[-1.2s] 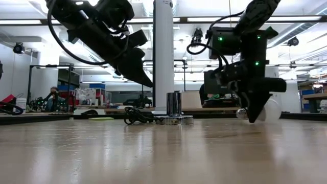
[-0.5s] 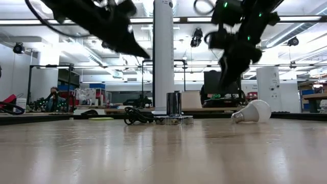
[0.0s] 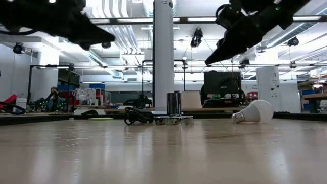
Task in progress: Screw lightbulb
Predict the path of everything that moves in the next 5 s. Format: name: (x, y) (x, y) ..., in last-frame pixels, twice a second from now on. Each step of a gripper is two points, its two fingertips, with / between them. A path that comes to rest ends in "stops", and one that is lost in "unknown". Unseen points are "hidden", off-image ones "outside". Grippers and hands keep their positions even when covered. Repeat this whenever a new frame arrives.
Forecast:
robot's left gripper: (117, 38)/(117, 38) (91, 45)/(91, 45) (87, 39)/(87, 39) (90, 50)/(90, 50) (92, 61)/(92, 61) (92, 71)/(92, 71) (92, 78)/(92, 78) (91, 84)/(91, 84) (91, 89)/(91, 89) (90, 91)/(90, 91) (90, 91)/(90, 91)
robot's right gripper: (208, 61)/(206, 62) (221, 40)/(219, 41) (240, 35)/(239, 35) outside (257, 21)/(257, 21) (255, 54)/(255, 54) stops

